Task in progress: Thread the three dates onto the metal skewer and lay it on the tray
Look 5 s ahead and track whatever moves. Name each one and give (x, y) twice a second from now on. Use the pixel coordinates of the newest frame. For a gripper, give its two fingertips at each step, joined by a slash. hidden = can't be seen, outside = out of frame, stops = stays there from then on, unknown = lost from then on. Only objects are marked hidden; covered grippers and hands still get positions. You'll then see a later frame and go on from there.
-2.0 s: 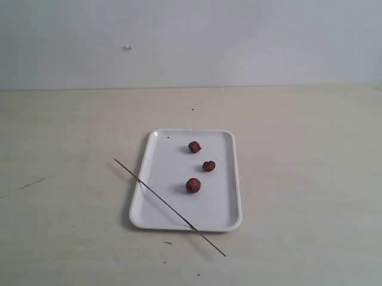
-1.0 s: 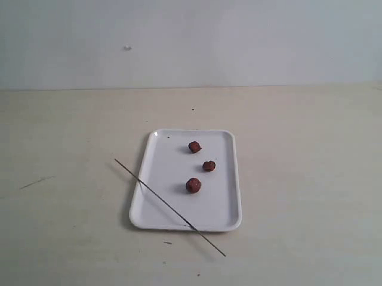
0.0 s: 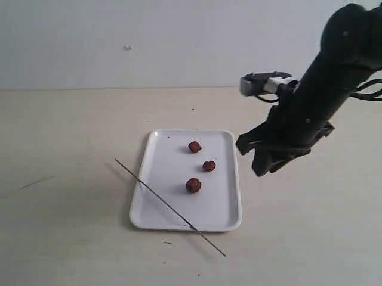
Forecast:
robot's right gripper: (254, 172)/(268, 169) (205, 207)/(222, 192) (185, 218)/(201, 202) (185, 216)/(201, 200) (188, 221)/(205, 205) (185, 222)/(203, 206) (188, 221)/(206, 205) (183, 220)/(201, 203) (181, 216)/(198, 199) (180, 222)/(198, 206) (183, 222)/(200, 205)

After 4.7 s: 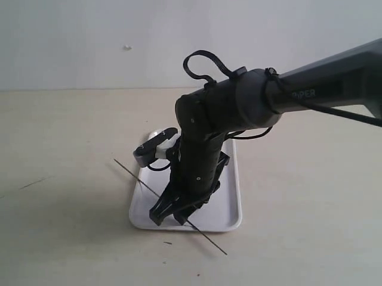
thin metal skewer: (171, 207) (172, 204) (173, 202) (174, 201) (178, 198) (172, 163) (203, 167) (242, 185) (247, 181) (247, 179) (248, 174)
robot's right gripper: (180, 222)/(198, 206) (187, 223)/(204, 205) (195, 225)/(211, 207) (200, 224)/(211, 212) (206, 221)/(207, 220) (200, 193)/(201, 192) (235, 205)/(236, 204) (275, 230)/(277, 229) (279, 228)/(280, 227) stops

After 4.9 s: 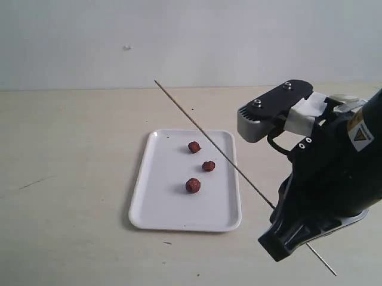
thin metal skewer: (245, 178) (261, 157) (284, 158) (311, 172) (320, 181) (322, 187) (331, 190) (352, 185) (349, 188) stops
robot's left gripper: outside outside (63, 143)/(63, 143) (130, 138)/(130, 138) (174, 170)/(174, 171) (191, 180)/(194, 187) (194, 167)/(203, 186) (192, 159)/(204, 186) (192, 175)/(204, 200) (193, 181)/(203, 201) (194, 183)/(203, 201)
robot's right gripper: (277, 226)/(278, 225) (296, 207)/(298, 205) (299, 203)/(301, 202) (339, 240)/(341, 239) (350, 231)/(351, 231) (352, 235)/(353, 234) (366, 238)/(367, 237) outside (379, 234)/(380, 233) stops

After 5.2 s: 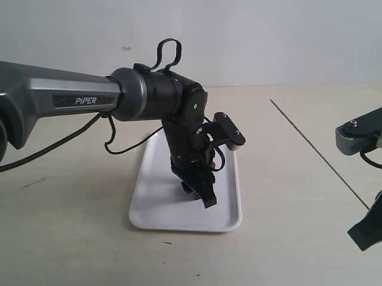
thin metal skewer: (349, 187) (349, 187) (346, 203) (321, 220) (310, 239) (305, 247) (304, 248) stops
dark red date: hidden hidden hidden hidden (191, 157) (194, 158) (200, 160) (202, 158) (203, 157) (203, 157) (203, 154)
robot's left gripper: (194, 183)/(203, 201) (194, 185)/(200, 198) (190, 152)/(194, 166) (206, 145)/(203, 160) (203, 158)/(196, 173) (210, 165)/(197, 178) (215, 168)/(201, 180) (210, 156)/(196, 168) (220, 161)/(204, 174) (218, 161)/(202, 174) (217, 156)/(202, 169)
robot's right gripper: (378, 232)/(379, 231) (378, 232)/(379, 231) (374, 245)/(375, 244) (359, 271)/(360, 270) outside outside outside outside outside outside outside

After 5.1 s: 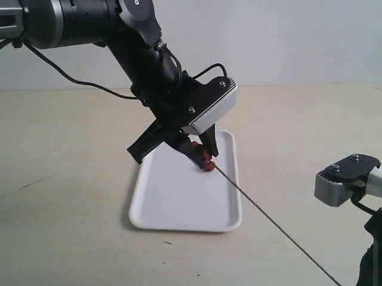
thin metal skewer: (302, 250) (301, 251) (302, 249) (303, 247) (303, 248) (304, 249) (304, 251) (305, 250) (308, 247) (317, 244) (313, 245)
dark red date: (204, 154) (204, 154) (204, 154) (204, 154) (205, 154) (207, 153) (209, 153) (210, 152) (211, 151) (213, 148) (213, 146)
robot's left gripper: (218, 155)/(203, 169) (219, 155)/(204, 169) (219, 155)/(204, 169) (219, 155)/(204, 169) (220, 155)/(205, 168) (222, 155)/(208, 168) (224, 154)/(210, 168) (224, 154)/(210, 168) (226, 153)/(211, 168) (227, 150)/(213, 164) (228, 147)/(215, 161)

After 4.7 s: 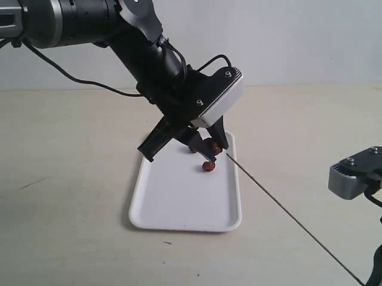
thin metal skewer: (319, 243) (309, 247) (311, 245) (312, 245) (311, 250) (311, 244) (310, 241) (304, 245) (308, 247) (312, 244) (308, 243)

